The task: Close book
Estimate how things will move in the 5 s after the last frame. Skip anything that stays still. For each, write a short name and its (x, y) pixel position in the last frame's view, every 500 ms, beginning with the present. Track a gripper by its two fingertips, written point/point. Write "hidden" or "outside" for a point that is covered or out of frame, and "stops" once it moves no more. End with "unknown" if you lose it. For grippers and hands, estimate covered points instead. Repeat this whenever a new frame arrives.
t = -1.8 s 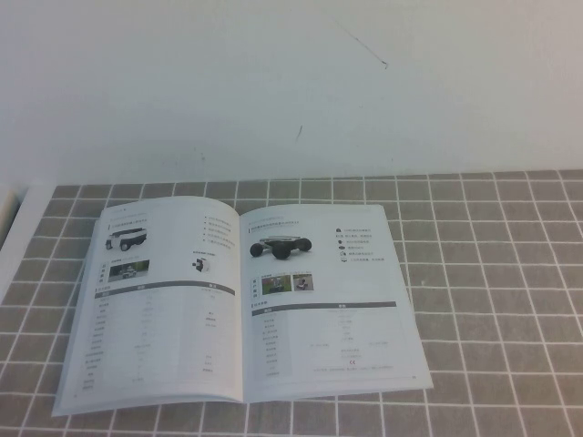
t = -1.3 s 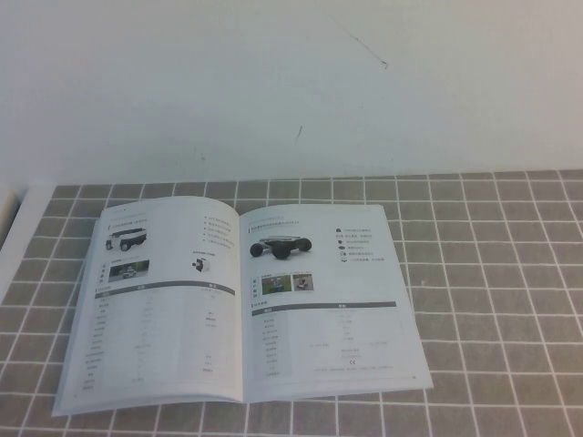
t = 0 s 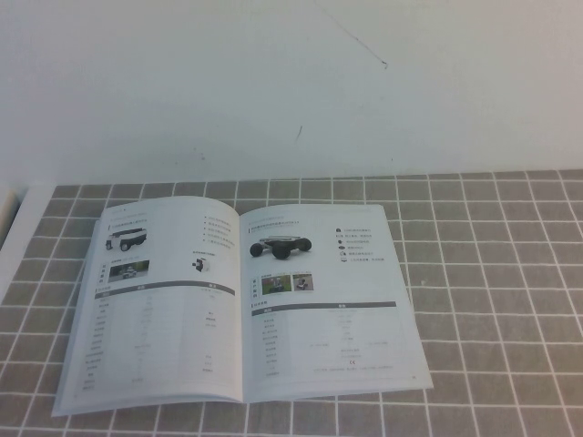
white robot catalog book: (242, 304) (242, 304) (242, 304) (242, 304) (242, 304) (242, 304) (241, 304) (241, 304) (240, 304) (242, 303) (260, 298)
left gripper: outside outside outside (2, 361)/(5, 377) (120, 334)/(120, 352) (137, 324)/(134, 340) (124, 304)/(108, 322) (86, 300)/(68, 332) (83, 292)/(60, 326) (101, 290)/(76, 321) (136, 269)/(117, 295)
right gripper: outside outside outside outside outside (400, 283)/(408, 295) (381, 299)/(388, 309) (381, 299)/(388, 309) (381, 299)/(388, 309) (381, 299)/(388, 309) (387, 298)/(395, 308)

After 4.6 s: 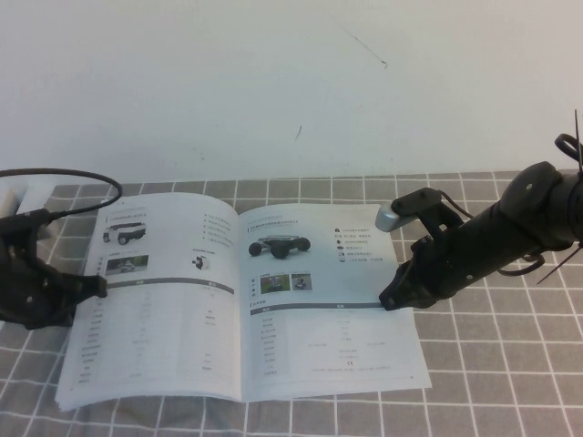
white robot catalog book: (242, 302) (264, 297) (286, 291) (304, 290) (316, 297) (328, 304) (332, 307) stops
left gripper: (106, 290)/(80, 320) (143, 264)/(126, 288) (181, 237)/(173, 256) (204, 221)/(200, 237) outside outside outside outside outside outside outside
right gripper: (381, 299)/(388, 309) (388, 298)/(396, 308) (396, 298)/(404, 308) (401, 298)/(409, 308) outside outside outside outside outside outside outside

